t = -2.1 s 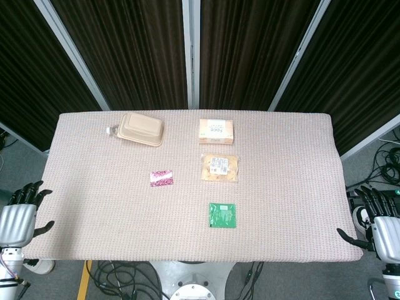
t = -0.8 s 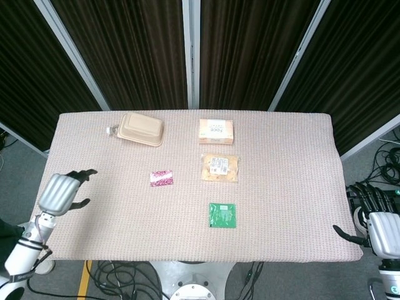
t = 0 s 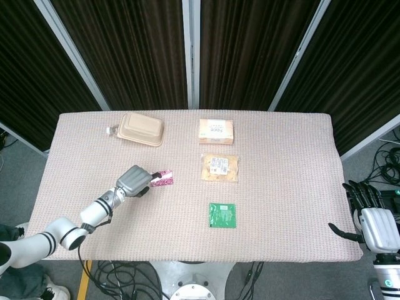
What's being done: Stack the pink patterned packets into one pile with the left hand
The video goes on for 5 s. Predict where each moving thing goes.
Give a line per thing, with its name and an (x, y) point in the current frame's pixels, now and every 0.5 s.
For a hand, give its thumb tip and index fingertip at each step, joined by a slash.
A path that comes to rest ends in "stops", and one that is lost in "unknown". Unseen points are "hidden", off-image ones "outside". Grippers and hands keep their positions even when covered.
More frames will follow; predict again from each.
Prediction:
pink patterned packet: (161, 178) (161, 178) (160, 178) (147, 182) (129, 188) (126, 189) stops
pink patterned packet: (161, 178) (161, 178) (161, 178) (157, 179) (151, 180) (150, 180) (150, 180) (153, 191) (154, 197) stops
left robot hand: (149, 188)/(161, 177) (153, 187)/(166, 176) (153, 186)/(165, 176) (141, 190)/(153, 179) (126, 196)/(138, 184) (131, 191)/(142, 178) (139, 192)/(149, 180) (142, 200)/(153, 189) (144, 198)/(155, 185) (155, 189)/(164, 170) (159, 189)/(166, 170)
right robot hand: (329, 224)/(343, 184) (330, 224)/(345, 184) (331, 224)/(346, 185) (331, 225)/(346, 185) (332, 225)/(347, 186) (332, 225)/(347, 186) (333, 226)/(347, 186) (333, 226)/(348, 186) (334, 226)/(349, 187) stops

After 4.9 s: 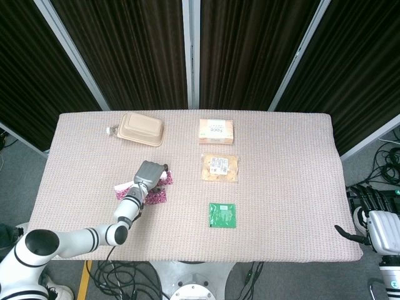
pink patterned packet: (161, 178) (161, 178) (161, 178) (161, 178) (159, 177) (149, 178) (136, 183) (127, 189) stops
left robot hand: (159, 190)/(167, 170) (157, 188)/(164, 170) (157, 188)/(163, 169) (157, 188)/(163, 170) (154, 186)/(160, 169) (143, 187)/(148, 170) (129, 193)/(133, 176) (120, 199)/(124, 181) stops

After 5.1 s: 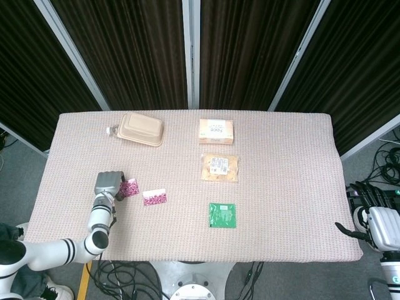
pink patterned packet: (154, 197) (154, 197) (154, 197) (154, 197) (154, 197) (155, 197) (152, 195) (136, 187) (127, 189) stops
left robot hand: (121, 199)/(124, 181) (123, 200)/(125, 182) (129, 200)/(133, 180) (146, 206)/(153, 185) (149, 208)/(155, 188) (150, 208)/(155, 189) (147, 205)/(152, 188) (131, 197)/(135, 180) (121, 200)/(125, 182) stops

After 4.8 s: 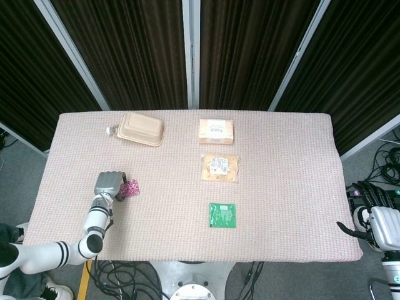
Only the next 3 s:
left robot hand: (123, 199)/(126, 182) (122, 199)/(124, 182) (122, 200)/(125, 182) (123, 201)/(126, 182) (124, 201)/(127, 182) (120, 194)/(121, 173) (91, 181)/(89, 158)

